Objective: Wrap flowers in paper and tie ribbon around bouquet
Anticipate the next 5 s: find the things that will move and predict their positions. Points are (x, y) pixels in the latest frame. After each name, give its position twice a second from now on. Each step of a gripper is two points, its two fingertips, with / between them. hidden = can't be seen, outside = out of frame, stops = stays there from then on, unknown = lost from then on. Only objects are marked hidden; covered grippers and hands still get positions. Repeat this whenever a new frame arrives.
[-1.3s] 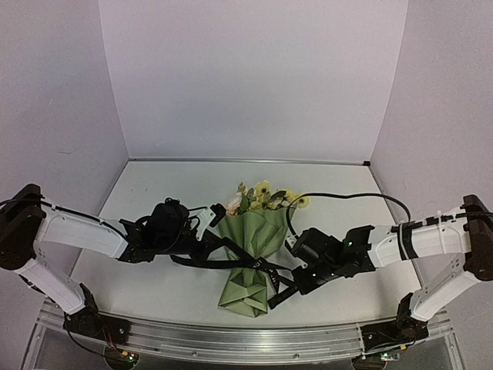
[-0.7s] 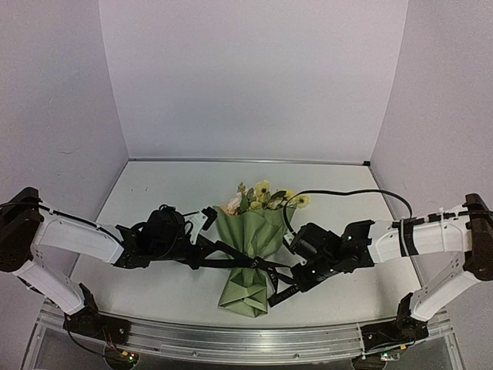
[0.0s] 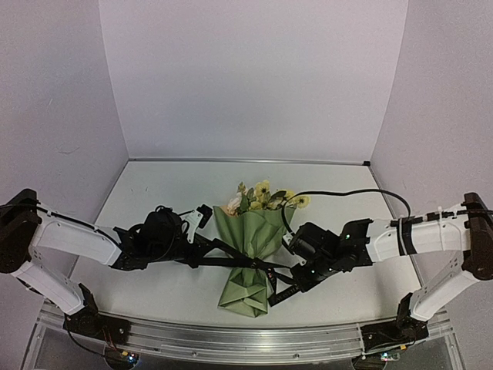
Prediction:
left gripper: (214, 242)/(213, 246) (210, 243)/(209, 247) (204, 242)/(203, 247) (194, 244)/(193, 248) (190, 246)/(188, 250) (187, 245)/(185, 249) (184, 244)/(183, 249) (184, 243)/(183, 248) (183, 242)/(183, 247) stops
right gripper: (292, 270)/(296, 281) (291, 269)/(296, 281) (294, 269)/(297, 279) (301, 268)/(304, 276) (311, 266)/(312, 272) (317, 262)/(317, 268) (321, 259)/(321, 264) (321, 258)/(321, 264) (323, 257)/(322, 262) (321, 259)/(321, 265) (326, 265)/(326, 270)

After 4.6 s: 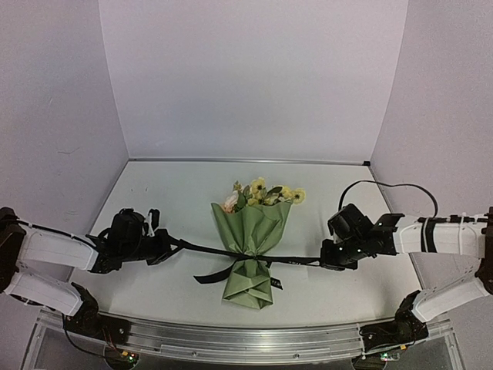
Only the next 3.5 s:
flower bouquet in green paper: (253, 237) (258, 239) (265, 241) (264, 241) (258, 240) stops
black printed ribbon: (245, 261) (255, 266) (269, 270) (267, 270) (250, 271) stops
left gripper: (183, 242)/(182, 247) (181, 239)/(180, 243) (179, 226)/(178, 229) (181, 210)/(181, 214) (183, 210)/(183, 214) (190, 207)/(190, 210) (193, 180)/(193, 183) (181, 165)/(181, 168)
right gripper: (321, 260)/(320, 265) (329, 267)/(330, 273) (334, 280)/(338, 284) (323, 293)/(329, 293) (285, 296)/(291, 295) (293, 286)/(299, 285) (340, 253)/(346, 252) (346, 257)/(352, 256)

